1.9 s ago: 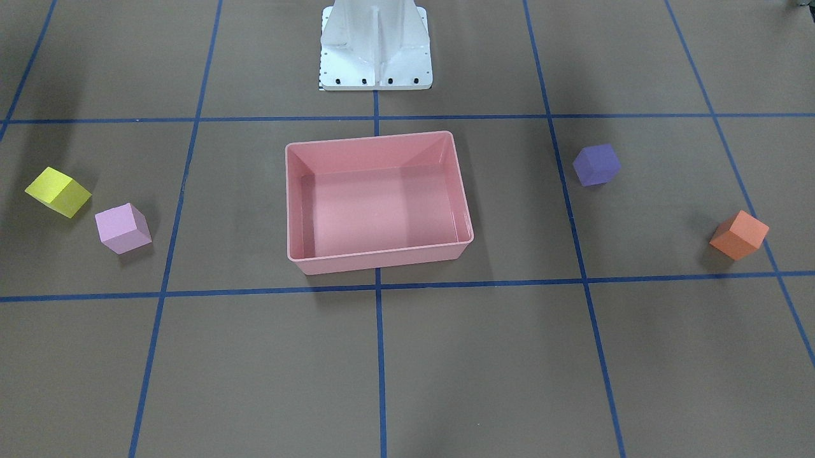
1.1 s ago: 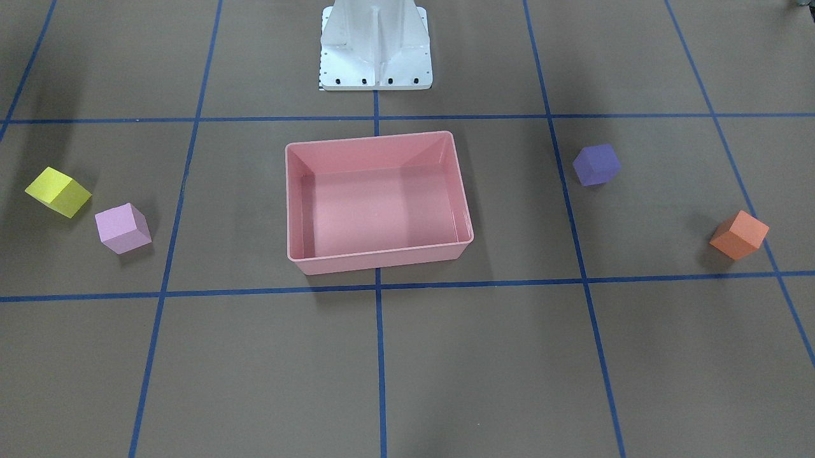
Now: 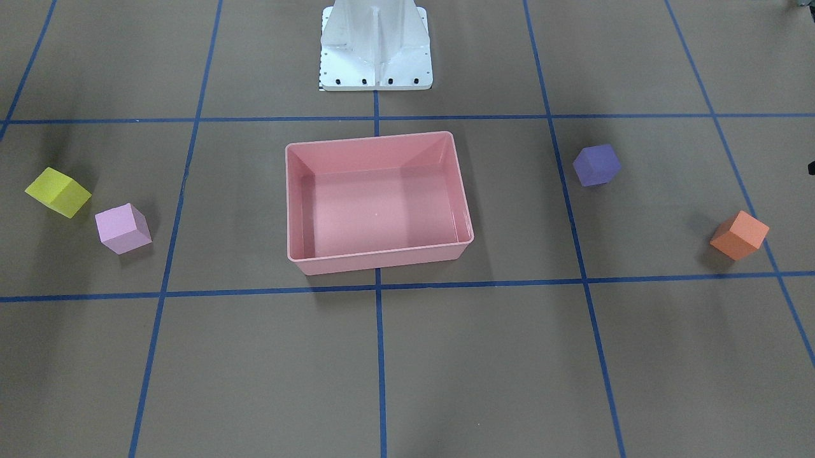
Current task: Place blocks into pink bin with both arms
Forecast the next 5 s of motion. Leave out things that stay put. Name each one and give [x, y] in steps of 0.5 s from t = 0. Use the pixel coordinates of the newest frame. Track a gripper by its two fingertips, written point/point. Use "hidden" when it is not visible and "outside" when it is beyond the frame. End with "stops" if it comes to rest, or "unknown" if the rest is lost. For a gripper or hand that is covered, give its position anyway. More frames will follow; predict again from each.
orange block: [739, 235] [739, 235] [739, 235] [738, 236] [736, 237] [735, 238] [665, 226] [582, 211] [499, 195] [415, 174] [409, 178]
robot's left gripper: outside/[813, 171] outside/[787, 199] [797, 233]/[755, 207] [777, 237]/[737, 211] [766, 242]/[728, 216] [752, 241]/[726, 224] [734, 238]/[708, 221] [654, 214]/[627, 203] [503, 191]/[476, 185] [433, 170]/[401, 166] [510, 156]/[462, 144]
robot's right gripper: outside [25, 185]/outside [29, 186]/outside [29, 186]/outside [29, 186]/outside [28, 185]/outside [28, 185]/outside [28, 185]/outside [28, 186]/outside [47, 190]/outside [81, 197]/[26, 214]

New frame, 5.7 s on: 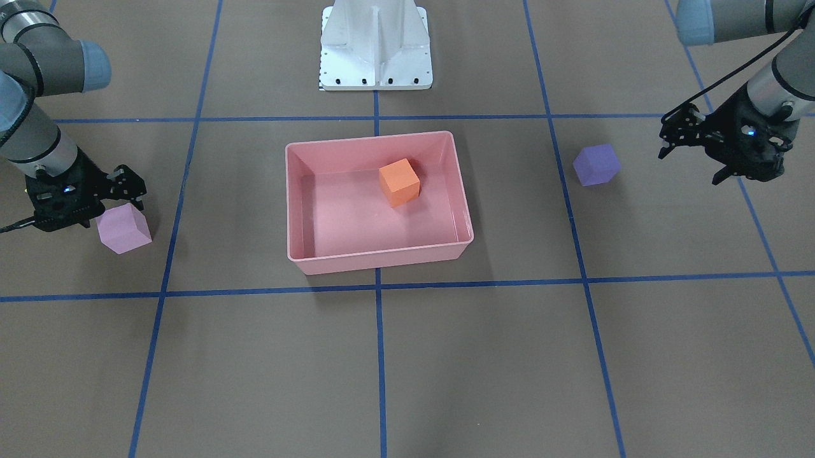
light pink block: [122, 228] [124, 230] [125, 232] [133, 231] [156, 218] [228, 215] [303, 211] [341, 210] stops
robot's left gripper: [711, 180]/[662, 156] [721, 181]/[672, 157] [722, 180]/[672, 156] [720, 181]/[671, 157] [720, 181]/[671, 157] [719, 180]/[668, 160] [692, 180]/[643, 166] [653, 177]/[608, 163] [639, 160]/[598, 160] [625, 158]/[586, 161] [613, 157]/[574, 160]
robot's right gripper: [138, 209]/[88, 225] [144, 212]/[95, 227] [143, 220]/[96, 235] [152, 235]/[119, 246] [175, 218]/[140, 228] [285, 195]/[250, 199] [357, 180]/[321, 180] [364, 177]/[314, 178] [332, 192]/[278, 193] [279, 210]/[220, 216] [255, 214]/[196, 221]

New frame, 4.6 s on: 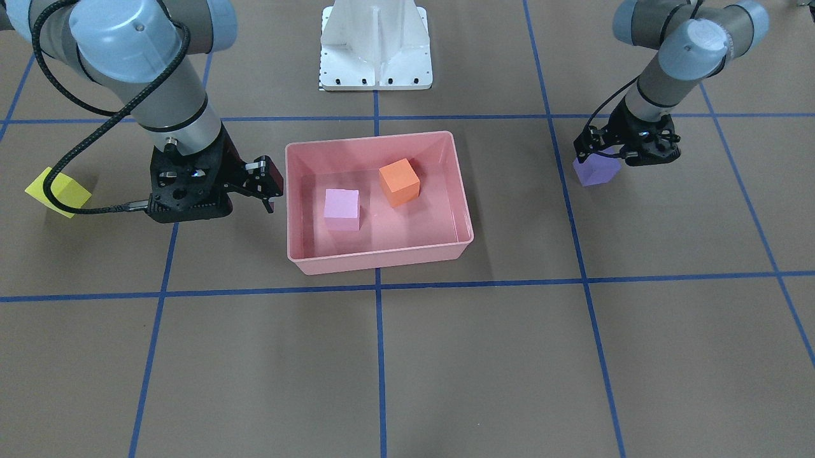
purple block: [596, 164] [594, 166] [577, 160] [523, 172] [461, 187] [427, 203] [419, 210] stops
yellow block: [57, 192] [57, 192] [57, 192] [57, 192] [57, 192] [57, 192] [57, 192] [57, 192] [57, 192] [62, 192] [75, 192]
robot's left gripper: [622, 158]/[583, 161] [610, 158]/[573, 161] [589, 155]/[564, 155] [537, 145]/[510, 145] [466, 169]/[437, 170] [460, 180]/[415, 180] [529, 163]/[481, 154] [541, 160]/[493, 151] stops
robot's right gripper: [273, 212]/[215, 217] [252, 214]/[193, 222] [229, 219]/[169, 229] [169, 216]/[110, 230] [118, 209]/[60, 225] [79, 195]/[22, 210] [52, 179]/outside [64, 174]/[14, 197] [68, 169]/[25, 199] [65, 173]/[24, 203] [78, 178]/[41, 207]

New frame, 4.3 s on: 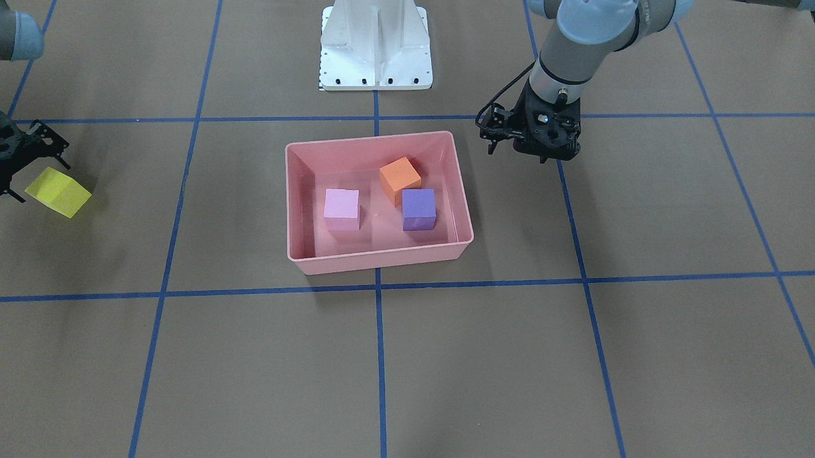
yellow block: [57, 192] [70, 192] [84, 192] [121, 190] [217, 181] [313, 172] [354, 167] [362, 165] stops
robot's left gripper: [541, 161]/[494, 153] [541, 161]/[494, 153] [541, 161]/[494, 153] [541, 161]/[494, 153] [541, 162]/[494, 154] [541, 163]/[494, 155] [541, 164]/[495, 157] [542, 164]/[495, 157] [578, 173]/[529, 163] [711, 178]/[659, 163] outside/[804, 150]
robot's right gripper: [64, 172]/[23, 202] [74, 176]/[35, 206] [84, 186]/[58, 207] [130, 187]/[101, 203] [235, 189]/[206, 197] [337, 173]/[305, 178] [380, 159]/[332, 166] [378, 163]/[329, 166] [316, 190]/[263, 192] [182, 216]/[121, 225] [17, 209]/outside

